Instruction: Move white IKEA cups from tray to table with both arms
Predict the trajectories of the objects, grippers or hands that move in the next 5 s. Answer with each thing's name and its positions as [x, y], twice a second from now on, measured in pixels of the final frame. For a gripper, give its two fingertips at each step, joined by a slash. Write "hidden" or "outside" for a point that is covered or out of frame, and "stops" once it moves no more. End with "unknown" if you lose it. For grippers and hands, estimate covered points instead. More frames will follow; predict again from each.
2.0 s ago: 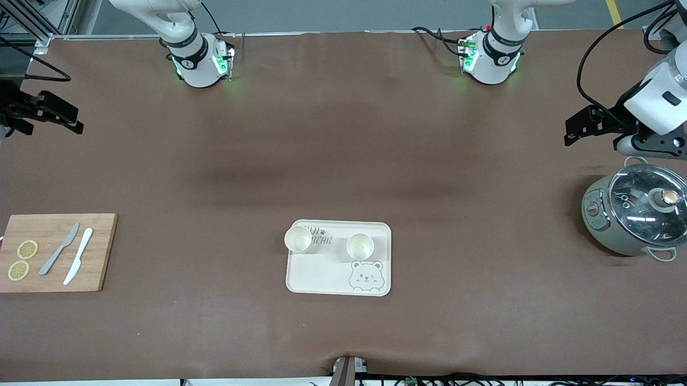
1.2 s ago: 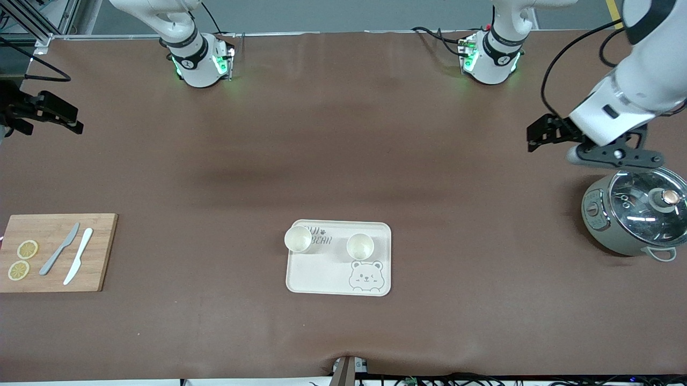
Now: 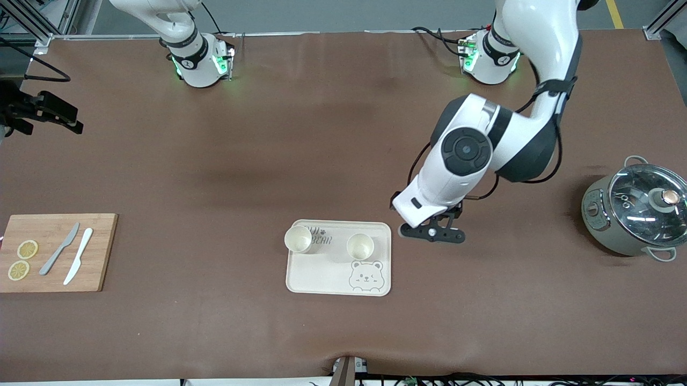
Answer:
white cup: [361, 247] [361, 247] [361, 247] [361, 247] [360, 248] [359, 249] [359, 250] [359, 252] [379, 247] [427, 231] [473, 210]
robot's left gripper: [401, 211]/[437, 216] [376, 227]/[410, 233] [363, 238]/[394, 244] [359, 245]/[390, 251] [359, 250]/[389, 256] [358, 253]/[385, 258] [365, 255]/[369, 256] [367, 258]/[369, 258] [379, 251]/[380, 251] [431, 237]/[432, 237] [487, 216]/[488, 216]
robot's right gripper: [34, 131]/[80, 130] [34, 131]/[80, 130] [34, 131]/[80, 130] [30, 130]/[76, 130] [28, 130]/[74, 130] [33, 131]/[78, 131] [48, 139]/[91, 139] [49, 140]/[92, 139] [75, 146]/[112, 145] [139, 188]/[173, 190] [175, 212]/[207, 218]

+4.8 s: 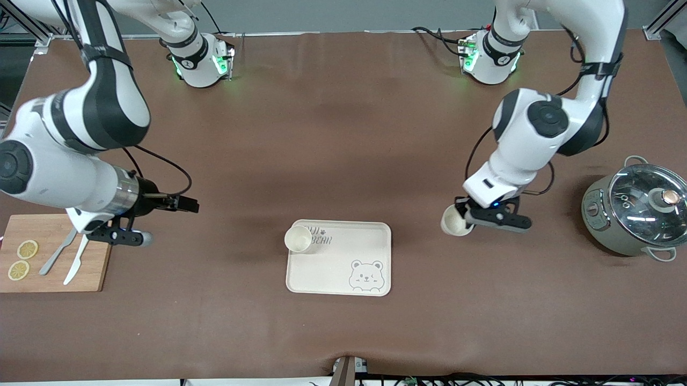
white cup: [457, 220] [499, 195] [507, 189] [513, 183] [508, 184] [513, 186] stops
white cup: [298, 239] [298, 239] [298, 239] [298, 239] [298, 240] [255, 243] [208, 245] [165, 243] [153, 241] stops
robot's left gripper: [467, 226]/[469, 226] [510, 202]/[512, 203] [517, 196]/[518, 196] [525, 189]/[526, 190] [518, 190]/[519, 191] [525, 192]/[526, 193] [528, 193]/[529, 193] [526, 193]/[528, 193] [520, 189]/[540, 196] [522, 190]/[551, 200] [529, 193]/[558, 204]
robot's right gripper: [164, 205]/[197, 208] [215, 229]/[244, 236] [258, 233]/[286, 242] [275, 234]/[294, 240] [288, 237]/[289, 237] [266, 236]/[267, 236] [187, 243]/[188, 243] [143, 241]/[144, 241] [137, 240]/[137, 240] [130, 238]/[140, 238] [93, 237]/[124, 238]

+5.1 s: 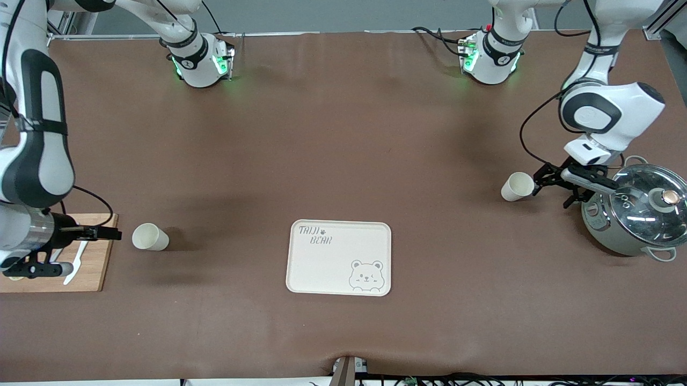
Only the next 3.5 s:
robot's left gripper: [534, 195]/[563, 206] [543, 203]/[572, 216] [550, 213]/[584, 223] [543, 203]/[581, 210] [552, 176]/[594, 182] [551, 158]/[594, 164] stops
robot's right gripper: [87, 236]/[119, 236] [60, 205]/[99, 207] [41, 147]/[84, 152] [43, 113]/[85, 119] [47, 118]/[90, 121] stops

